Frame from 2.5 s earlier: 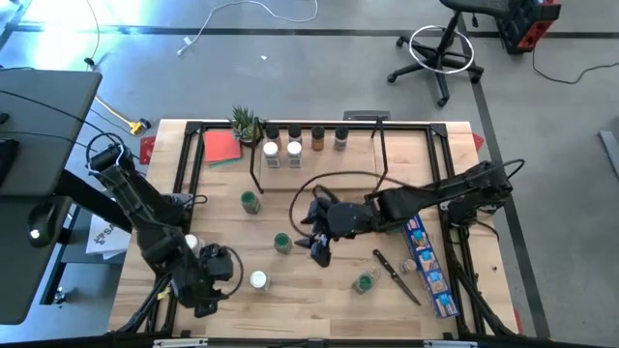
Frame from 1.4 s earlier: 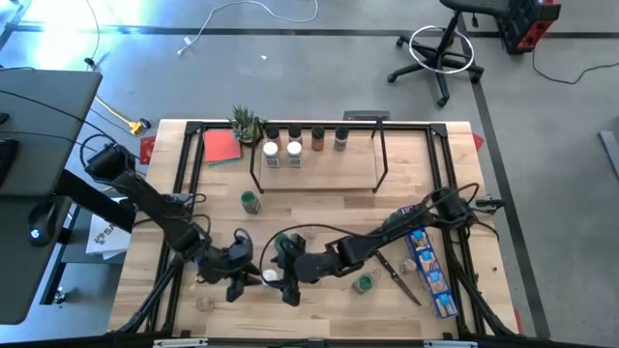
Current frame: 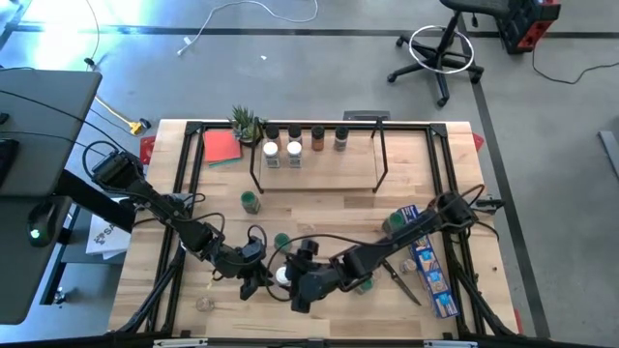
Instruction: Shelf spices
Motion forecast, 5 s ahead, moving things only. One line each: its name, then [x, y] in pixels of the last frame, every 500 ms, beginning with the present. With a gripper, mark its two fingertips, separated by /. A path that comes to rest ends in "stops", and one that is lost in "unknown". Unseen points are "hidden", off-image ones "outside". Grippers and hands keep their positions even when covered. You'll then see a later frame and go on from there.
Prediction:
white-capped spice jar: [284, 277] [284, 277] [282, 277] [282, 276] [283, 276] [282, 275] [290, 256] [304, 185] [314, 163] stops
robot's left gripper: [272, 278]/[273, 285] [271, 280]/[271, 287] [271, 281]/[271, 288] [271, 281]/[271, 288] [270, 282]/[270, 289] [270, 282]/[270, 289] [265, 289]/[264, 297] [268, 253]/[268, 261] [271, 236]/[272, 244] [272, 228]/[273, 235] [270, 221]/[272, 227]
robot's right gripper: [280, 284]/[284, 263] [279, 280]/[285, 261] [277, 280]/[283, 261] [274, 281]/[283, 263] [278, 282]/[286, 264] [277, 280]/[283, 268] [282, 270]/[287, 256] [315, 189]/[317, 175] [318, 174]/[314, 164] [316, 167]/[312, 157] [314, 166]/[311, 156]

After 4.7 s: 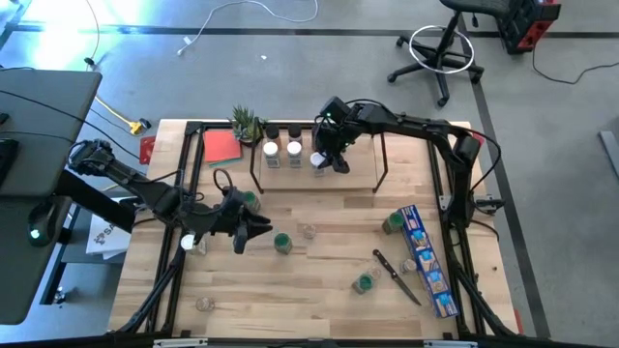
robot's right gripper: [317, 168]/[314, 159] [314, 165]/[312, 155] [317, 160]/[315, 147] [319, 160]/[317, 147] [319, 151]/[318, 136] [315, 160]/[313, 143] [313, 163]/[309, 146] [315, 165]/[311, 149] [314, 161]/[314, 151] [316, 156]/[317, 146] [315, 156]/[317, 145]

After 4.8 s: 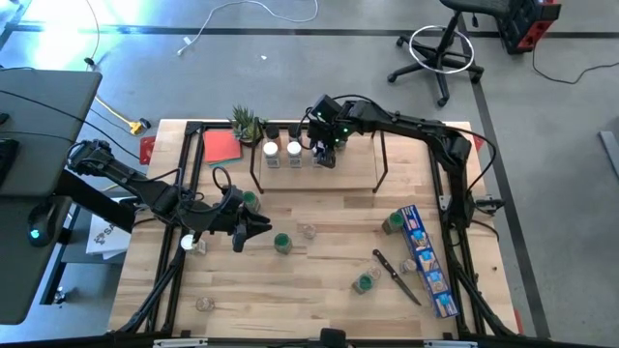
robot's left gripper: [270, 221]/[272, 228] [270, 221]/[272, 227] [270, 222]/[272, 227] [270, 222]/[272, 228] [266, 218]/[268, 224] [213, 229]/[214, 231] [183, 236]/[190, 247] [175, 234]/[185, 253] [184, 232]/[192, 249] [187, 238]/[192, 249] [198, 243]/[205, 253]
robot's right gripper: [315, 156]/[317, 145] [315, 156]/[317, 145] [315, 158]/[317, 145] [312, 156]/[313, 140] [301, 143]/[302, 125] [290, 169]/[288, 149] [289, 169]/[287, 149] [289, 172]/[287, 151] [288, 172]/[287, 151] [289, 172]/[287, 152] [294, 166]/[293, 145]

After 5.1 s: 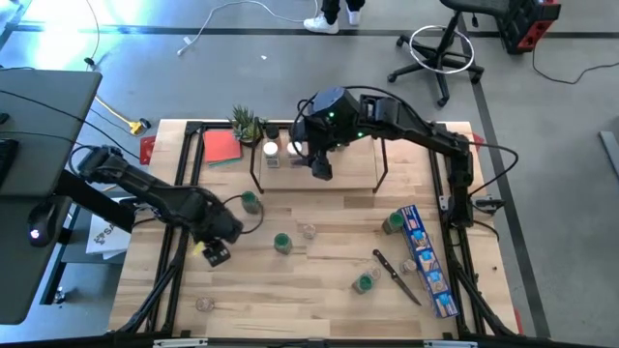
robot's left gripper: [206, 243]/[213, 254] [244, 232]/[249, 244] [256, 220]/[262, 233] [246, 209]/[254, 220] [228, 206]/[235, 216] [217, 202]/[224, 214] [213, 213]/[217, 227] [212, 231]/[216, 245] [234, 232]/[237, 241] [249, 229]/[252, 236] [253, 232]/[255, 238]
robot's right gripper: [295, 163]/[294, 142] [302, 163]/[302, 142] [309, 161]/[309, 141] [308, 162]/[308, 142] [285, 197]/[282, 176] [262, 197]/[266, 178] [252, 227]/[258, 209] [251, 239]/[255, 221] [252, 239]/[256, 221] [253, 237]/[258, 219] [257, 237]/[262, 220]

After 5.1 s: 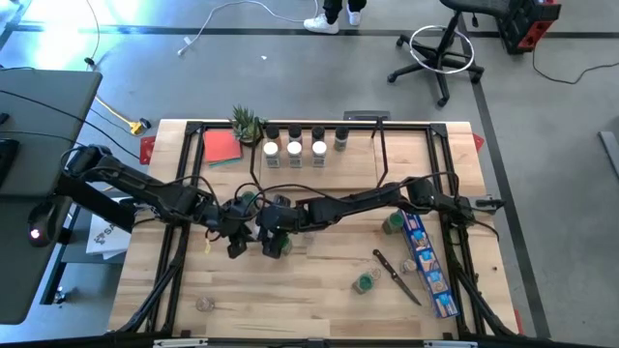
white-capped spice jar: [257, 229] [270, 204] [282, 180] [328, 166] [339, 159] stops
robot's left gripper: [251, 234]/[253, 240] [234, 224]/[235, 231] [223, 206]/[225, 214] [223, 197]/[225, 205] [224, 199]/[227, 206] [234, 186]/[237, 191] stops
robot's right gripper: [257, 237]/[262, 220] [258, 234]/[261, 222] [266, 191]/[271, 178] [335, 166]/[338, 154] [335, 157]/[337, 148] [334, 160]/[336, 150] [336, 158]/[338, 147] [336, 158]/[338, 147] [333, 155]/[335, 140] [338, 162]/[339, 146] [337, 178]/[338, 172]

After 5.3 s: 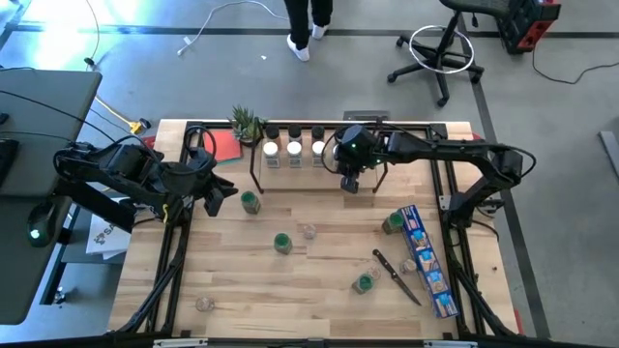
robot's left gripper: [234, 185]/[238, 190] [234, 185]/[238, 190] [235, 185]/[239, 190] [235, 185]/[239, 190] [237, 183]/[240, 188] [237, 183]/[240, 188] [237, 183]/[240, 188] [237, 184]/[240, 189] [256, 180]/[260, 184] [296, 176]/[296, 176] [297, 169]/[297, 169]
robot's right gripper: [336, 171]/[337, 168] [333, 167]/[334, 164] [332, 162]/[334, 159] [328, 170]/[329, 167] [318, 170]/[319, 167] [316, 166]/[317, 163] [314, 162]/[316, 159] [314, 160]/[315, 157] [336, 131]/[338, 128] [363, 149]/[363, 149] [375, 131]/[375, 131]

